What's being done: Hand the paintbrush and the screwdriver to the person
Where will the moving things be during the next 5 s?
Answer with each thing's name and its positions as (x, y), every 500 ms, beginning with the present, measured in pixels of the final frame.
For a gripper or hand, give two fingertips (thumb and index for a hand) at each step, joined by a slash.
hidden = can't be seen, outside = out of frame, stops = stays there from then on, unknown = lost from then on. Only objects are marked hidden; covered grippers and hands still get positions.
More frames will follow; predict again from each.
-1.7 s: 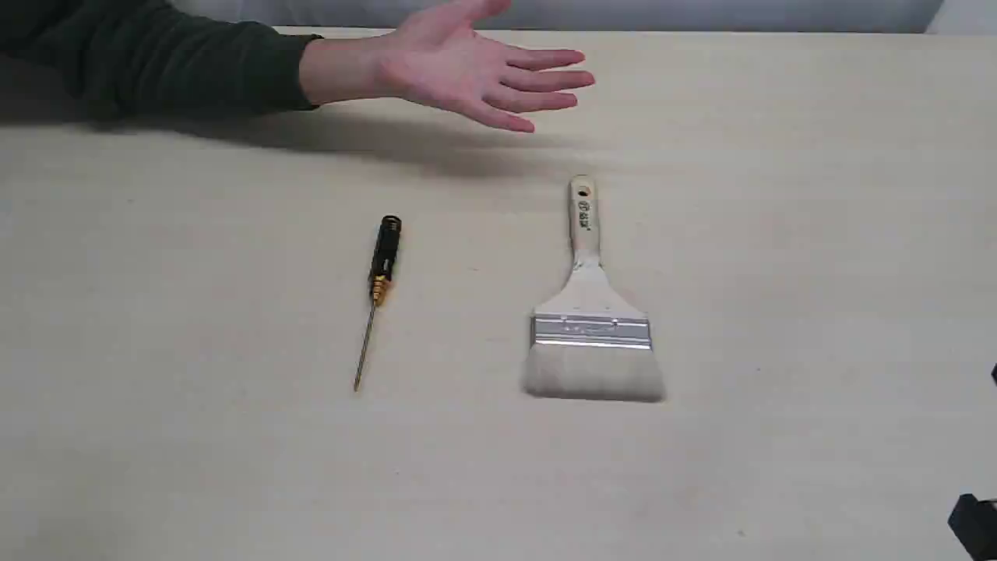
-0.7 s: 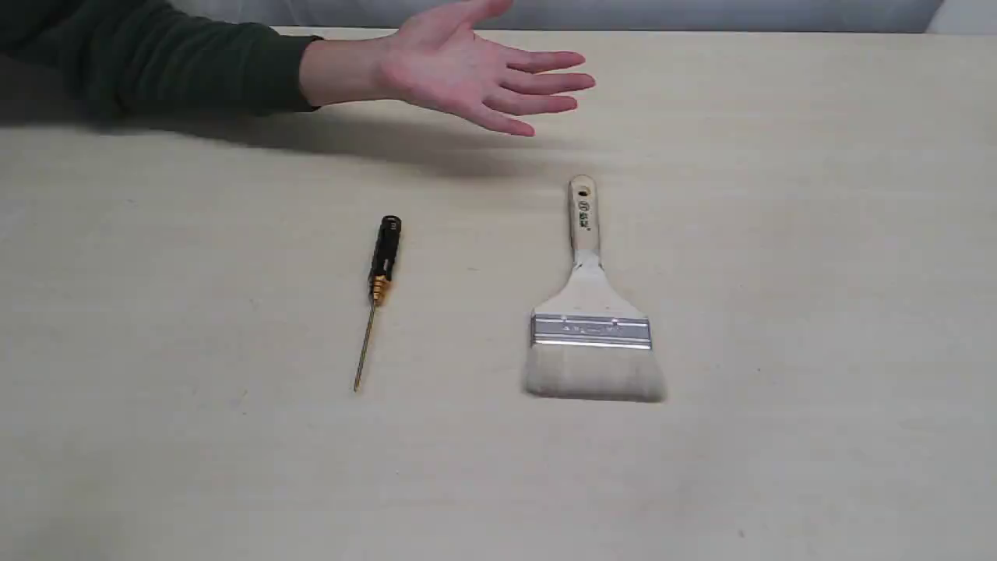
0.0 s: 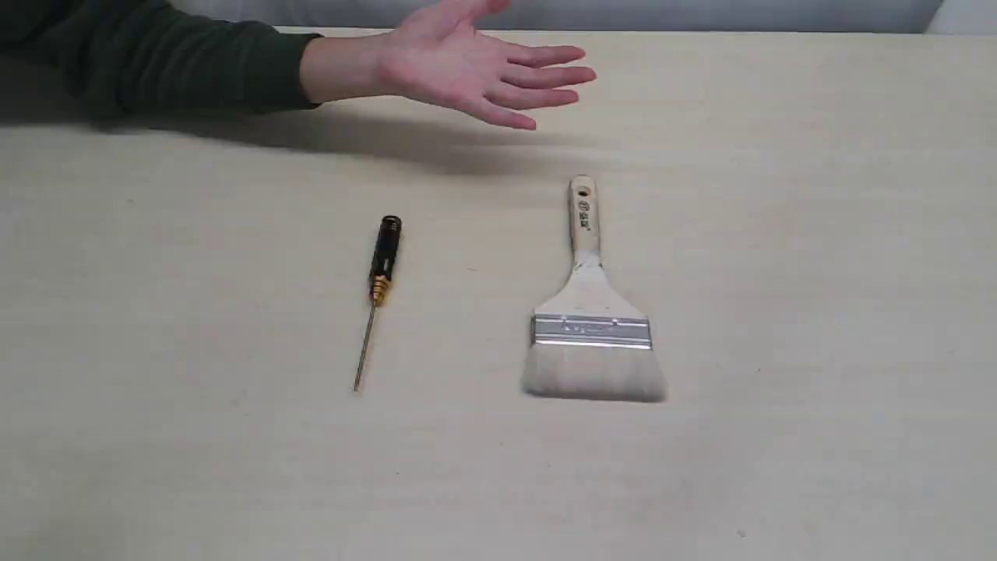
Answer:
wide white paintbrush: (590, 302) (590, 302) (590, 302) (590, 302) (590, 302) (590, 302) (599, 307) (618, 311) (639, 289) (632, 175) (562, 70)
robot's right gripper: outside outside outside (618, 107)/(660, 101) (588, 188)/(644, 181) (556, 241)/(618, 233) (551, 271)/(613, 262) (576, 280)/(611, 274) (603, 265)/(640, 257) (607, 127)/(648, 121) outside

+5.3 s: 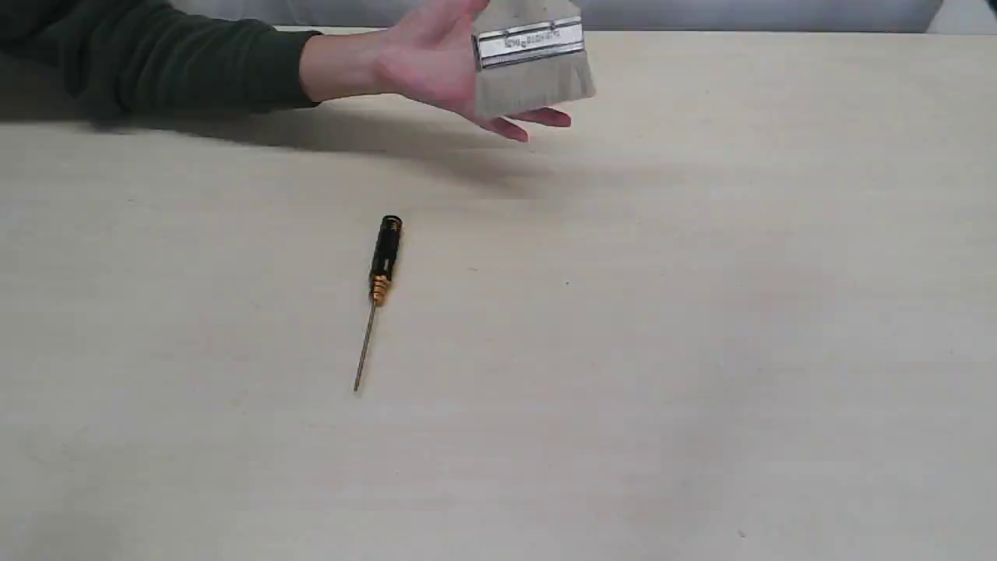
wide white paintbrush: (520, 6) (513, 31) (509, 24) (490, 6) (424, 0) hidden hidden hidden hidden hidden hidden
black and gold screwdriver: (379, 291) (379, 291) (379, 291) (379, 291) (379, 291) (379, 291) (379, 292) (383, 292) (391, 286) (399, 284) (414, 285)
person's hand: (492, 0)/(573, 50) (486, 7)/(584, 65) (484, 1)/(585, 54) (474, 0)/(583, 31) outside outside outside outside (507, 2)/(581, 40) (510, 11)/(581, 59) (514, 17)/(581, 70)
robot's right gripper: outside (481, 5)/outside outside outside (375, 146)/(438, 119) (370, 244)/(429, 221) (361, 265)/(418, 246) (364, 285)/(420, 267) (371, 275)/(406, 264) (375, 284)/(409, 273) (393, 280)/(415, 270)

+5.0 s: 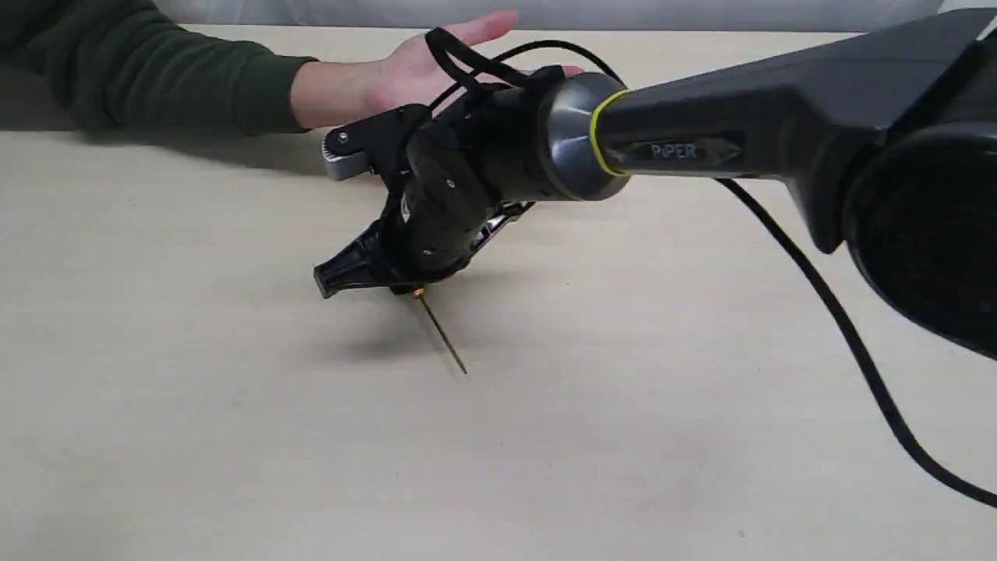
black and gold screwdriver: (414, 285) (445, 168) (475, 50) (475, 23) (476, 48) (479, 57) (481, 59) hidden hidden hidden hidden
person's hand: (514, 17)/(581, 70) (502, 21)/(580, 72) (490, 26)/(578, 74) (495, 26)/(578, 69) (501, 26)/(573, 58) (510, 30)/(546, 50) (509, 30)/(520, 42) outside outside outside outside
robot's right gripper: (393, 280)/(415, 270) (405, 195)/(431, 184) (440, 24)/(467, 17) (451, 23)/(475, 17) (440, 46)/(490, 32) outside (575, 17)/(607, 11) (755, 90)/(762, 89) (869, 209)/(875, 208) (913, 273)/(919, 269) outside

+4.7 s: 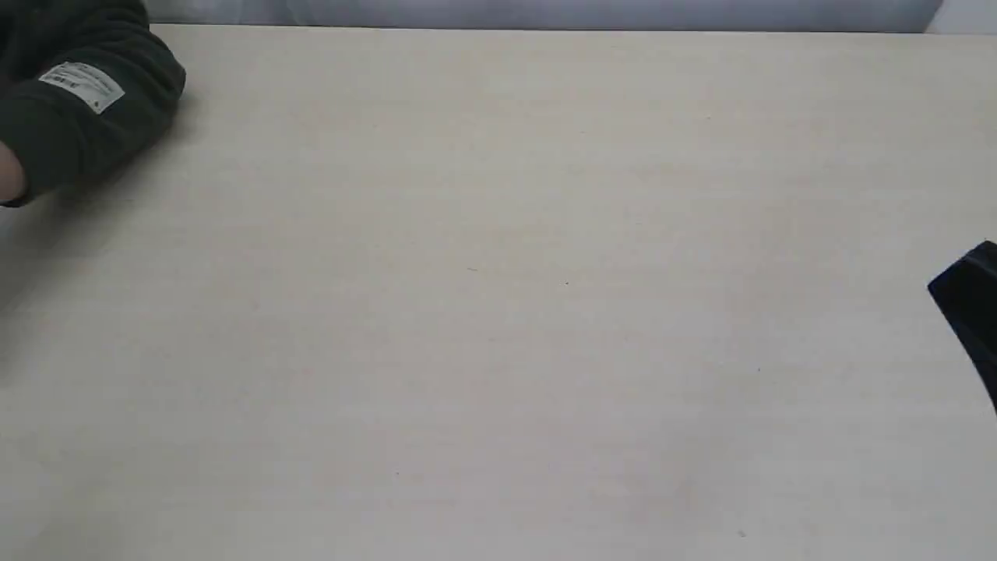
robot's right gripper: (949, 269)/(955, 264) (977, 288)/(983, 284) (930, 341)/(935, 339) (929, 342)/(934, 341) (969, 322)/(977, 320) outside outside outside outside outside outside

